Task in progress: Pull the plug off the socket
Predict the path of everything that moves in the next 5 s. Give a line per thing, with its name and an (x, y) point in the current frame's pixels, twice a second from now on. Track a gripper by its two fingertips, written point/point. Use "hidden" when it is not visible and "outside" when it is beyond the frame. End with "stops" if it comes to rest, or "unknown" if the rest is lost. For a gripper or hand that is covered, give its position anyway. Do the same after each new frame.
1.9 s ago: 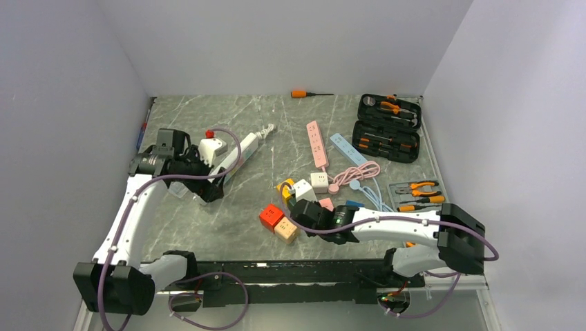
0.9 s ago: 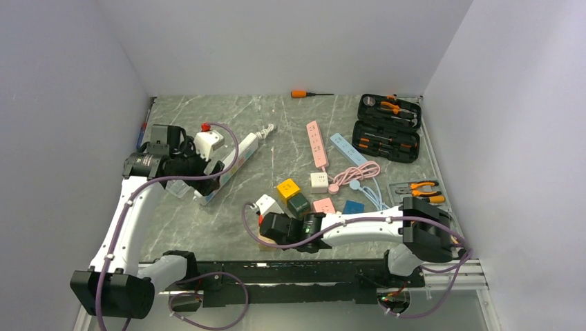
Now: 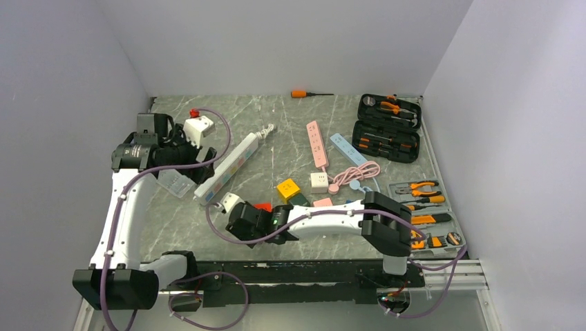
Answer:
red cube socket: (263, 212) (266, 208) (265, 208) (263, 215) hidden hidden (260, 209) (256, 212) (245, 214) (241, 218) (245, 219)
tan cube plug adapter: hidden (246, 211) (246, 211) (246, 208) (245, 205) (247, 200) (246, 200) (240, 204) (228, 208) (225, 213) (227, 215)
robot's left gripper: (193, 156)/(214, 173) (193, 159)/(213, 175) (194, 165)/(213, 181) (194, 164)/(213, 181) (194, 165)/(213, 181) (198, 167)/(215, 185) (222, 188)/(225, 214) (231, 196)/(229, 230) (233, 193)/(231, 226) (236, 205)/(233, 227) (237, 205)/(234, 227)
robot's right gripper: (245, 235)/(254, 223) (252, 198)/(270, 181) (246, 210)/(261, 193) (255, 225)/(270, 207) (256, 228)/(270, 210) (262, 226)/(273, 212) (261, 219)/(272, 204) (257, 226)/(266, 208) (247, 228)/(255, 208) (243, 233)/(250, 212) (246, 234)/(253, 213)

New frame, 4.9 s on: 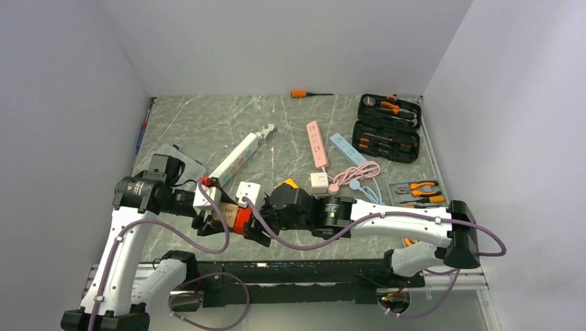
red cube socket: (244, 219) (252, 217) (259, 218) (290, 220) hidden hidden hidden (347, 193) (348, 193) hidden hidden
tan cube plug adapter: (226, 215) (230, 212) (227, 212) (221, 200) hidden hidden hidden hidden hidden hidden (298, 181)
yellow cube socket: (288, 190) (288, 190) (288, 190) (288, 190) (288, 190) (288, 190) (288, 190) (288, 191) (286, 193) (280, 200) (280, 200)
robot's left gripper: (237, 205)/(234, 228) (241, 203)/(237, 225) (239, 204)/(236, 224) (225, 192)/(226, 212) (228, 189)/(231, 206) (230, 186)/(234, 203) (256, 172)/(260, 187) (290, 155)/(296, 168) (300, 164)/(306, 176) (294, 177)/(303, 195) (259, 142)/(270, 158)
robot's right gripper: (246, 234)/(252, 213) (253, 231)/(260, 210) (259, 234)/(266, 213) (291, 237)/(302, 219) (331, 181)/(349, 179) (338, 193)/(355, 193) (331, 187)/(358, 188) (345, 177)/(373, 183) (341, 186)/(370, 190) (324, 193)/(353, 191) (312, 192)/(336, 188)

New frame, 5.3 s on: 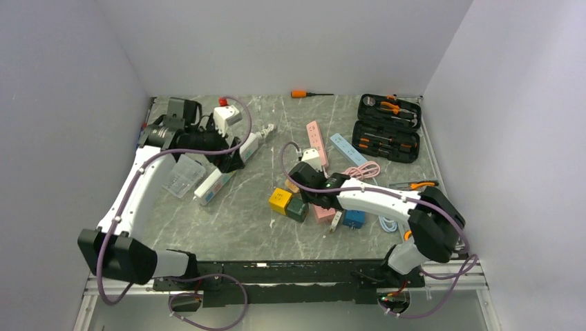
yellow cube socket: (280, 200) (280, 202) (279, 203) (278, 204) (277, 207) (275, 214) (270, 220) (271, 220) (271, 222) (270, 232) (269, 231)
dark green cube plug adapter: (297, 209) hidden hidden hidden (262, 219) (257, 221) stops
robot's left gripper: (230, 148)/(244, 165) (205, 165)/(223, 177) (197, 174)/(217, 188) (195, 176)/(214, 191) (198, 181)/(216, 195) (202, 181)/(218, 194) stops
robot's right gripper: (308, 192)/(318, 189) (298, 207)/(305, 204) (273, 219)/(280, 214) (274, 185)/(287, 178) (276, 185)/(286, 181) (289, 208)/(297, 204) (287, 216)/(297, 211) (262, 219)/(281, 200) (258, 230)/(270, 208) (262, 244)/(273, 220) (263, 238)/(276, 217)

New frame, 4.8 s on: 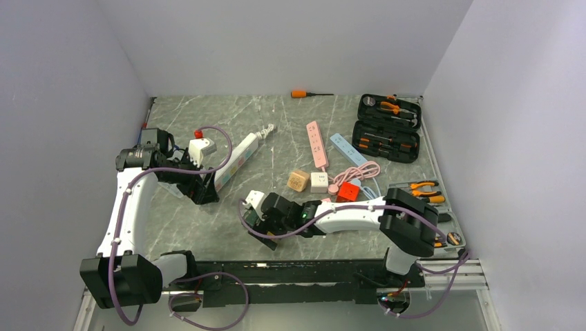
yellow cube socket: (269, 231) hidden hidden (251, 220) (249, 221) (247, 222) (258, 225) (271, 229) (290, 233) hidden hidden
dark green cube plug adapter: (254, 219) (255, 218) (250, 217) (237, 216) (233, 218) (229, 218) (229, 216) (228, 212) (225, 206) (233, 205) (243, 209)
robot's left gripper: (204, 183)/(219, 198) (206, 184)/(219, 201) (221, 193)/(222, 225) (237, 199)/(233, 231) (242, 205)/(237, 235) (244, 211)/(239, 230) (247, 209)/(242, 229) (244, 209)/(239, 228) (234, 200)/(232, 218) (242, 198)/(243, 215) (248, 208)/(250, 223)
robot's right gripper: (263, 240)/(276, 216) (267, 236)/(276, 221) (267, 235)/(274, 218) (252, 232)/(258, 213) (249, 233)/(254, 213) (247, 233)/(252, 213) (253, 234)/(258, 213) (268, 241)/(274, 221) (292, 246)/(300, 229) (295, 215)/(310, 205) (287, 212)/(310, 202)

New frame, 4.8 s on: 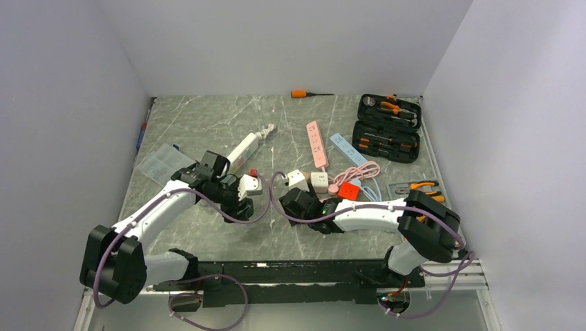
dark green cube plug adapter: (242, 208) (247, 211) (258, 208) (260, 213) (259, 215) stops
long white power strip: (227, 168) (227, 168) (227, 168) (227, 168) (227, 168) (227, 168) (227, 168) (227, 168) (231, 172) (236, 176) (241, 181)
robot's left gripper: (247, 205)/(249, 220) (252, 210)/(254, 224) (261, 204)/(264, 217) (268, 202)/(273, 222) (272, 168)/(278, 192) (230, 154)/(245, 170) (200, 152)/(217, 157) (187, 155)/(204, 154) (193, 162)/(216, 163) (194, 160)/(218, 164) (189, 167)/(213, 172)
robot's right gripper: (291, 212)/(307, 203) (287, 201)/(313, 192) (309, 186)/(337, 185) (323, 201)/(350, 203) (320, 199)/(348, 199) (322, 184)/(349, 185) (358, 161)/(379, 175) (389, 162)/(407, 182) (399, 165)/(421, 180) (387, 158)/(411, 169) (380, 161)/(406, 169)

